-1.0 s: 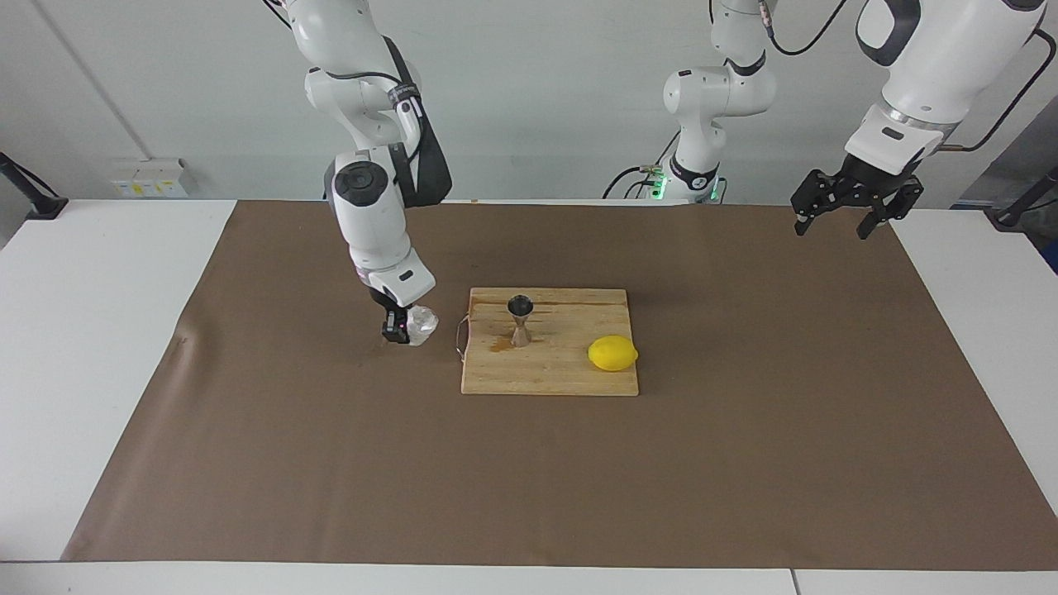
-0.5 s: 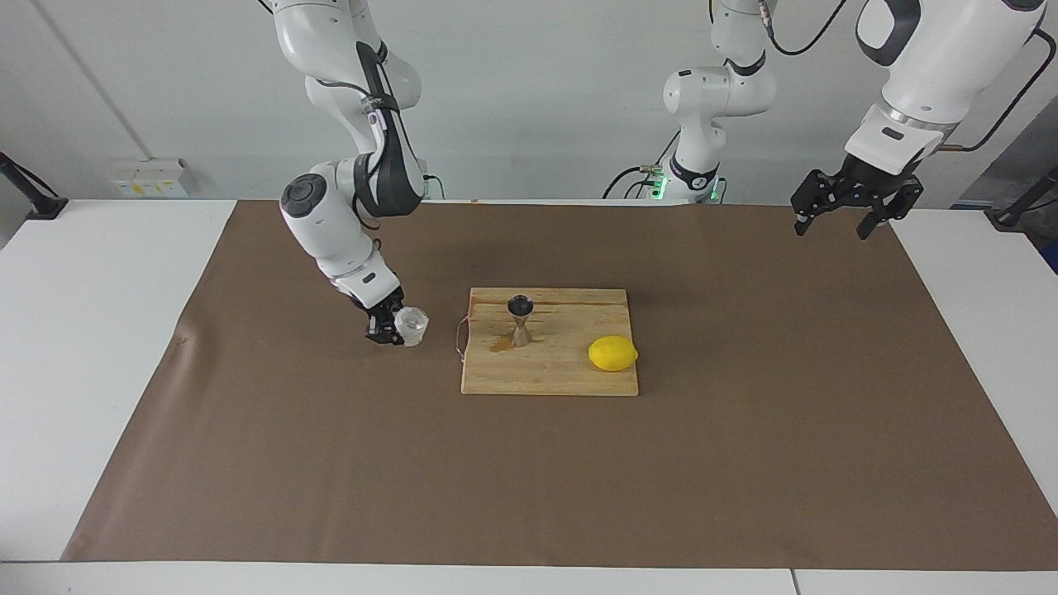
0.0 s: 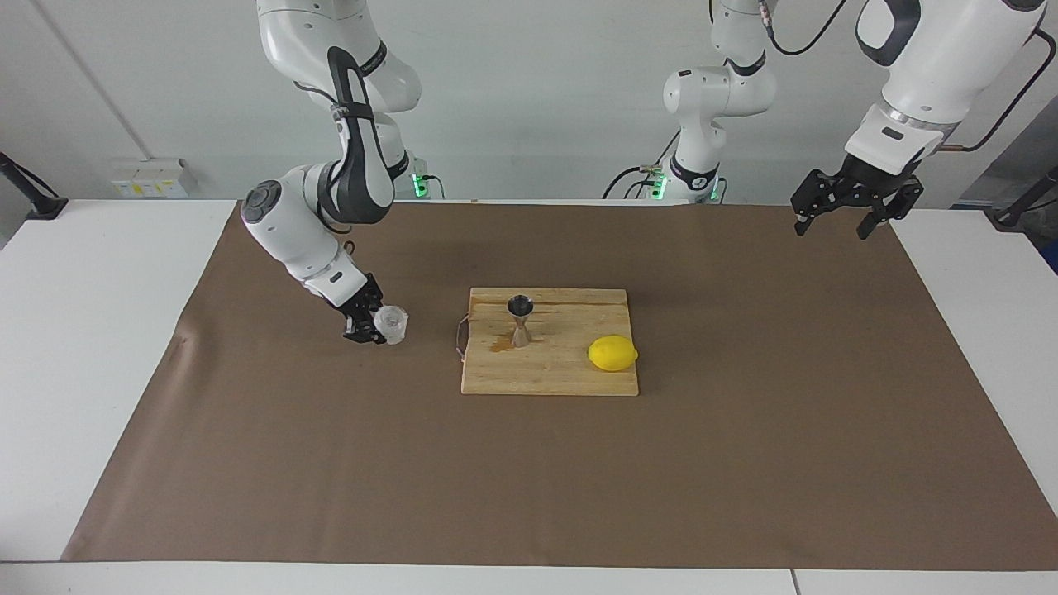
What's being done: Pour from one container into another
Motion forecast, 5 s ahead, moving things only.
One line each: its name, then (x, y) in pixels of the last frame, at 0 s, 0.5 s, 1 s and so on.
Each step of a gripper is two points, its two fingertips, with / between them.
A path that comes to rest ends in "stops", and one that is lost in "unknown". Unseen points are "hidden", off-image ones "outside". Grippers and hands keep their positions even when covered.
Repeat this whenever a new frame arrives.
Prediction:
robot's right gripper: (383, 342)/(387, 324) (374, 341)/(378, 324) (373, 346)/(380, 317) (370, 347)/(377, 315) (358, 332)/(371, 296) (319, 308)/(350, 273) (296, 283)/(350, 263) (285, 252)/(342, 255) (290, 236)/(346, 243) (290, 232)/(346, 238) (282, 228)/(338, 236)

